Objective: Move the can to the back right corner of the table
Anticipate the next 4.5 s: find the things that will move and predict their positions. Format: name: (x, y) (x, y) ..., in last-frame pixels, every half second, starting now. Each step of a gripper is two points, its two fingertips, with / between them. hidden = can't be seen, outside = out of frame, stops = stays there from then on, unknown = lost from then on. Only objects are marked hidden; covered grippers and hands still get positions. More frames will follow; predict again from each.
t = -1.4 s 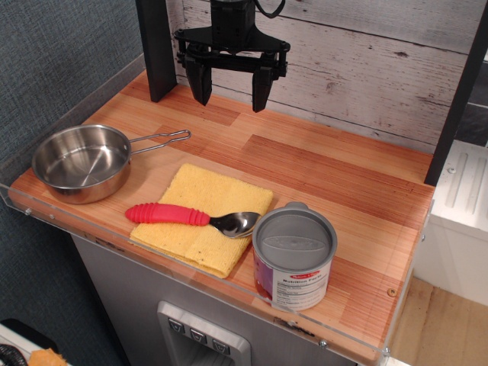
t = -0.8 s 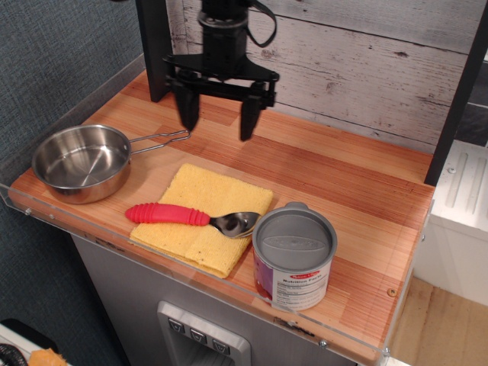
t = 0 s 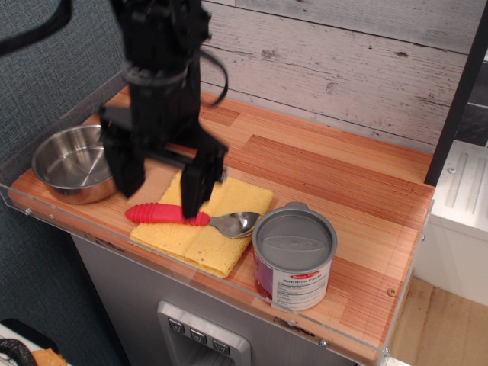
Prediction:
labeled can with gray lid: (294, 258) (294, 258) (294, 258) (298, 255) (321, 228) (345, 190) (364, 159) (370, 148) (369, 145) (368, 144)
black robot gripper: (129, 197)/(190, 218) (152, 272)/(210, 311) (201, 295)/(259, 342) (230, 278)/(290, 316) (265, 252)/(326, 282) (295, 219)/(353, 242) (319, 188)/(374, 207) (328, 178)/(381, 195) (306, 162)/(361, 178) (257, 130)/(313, 142)

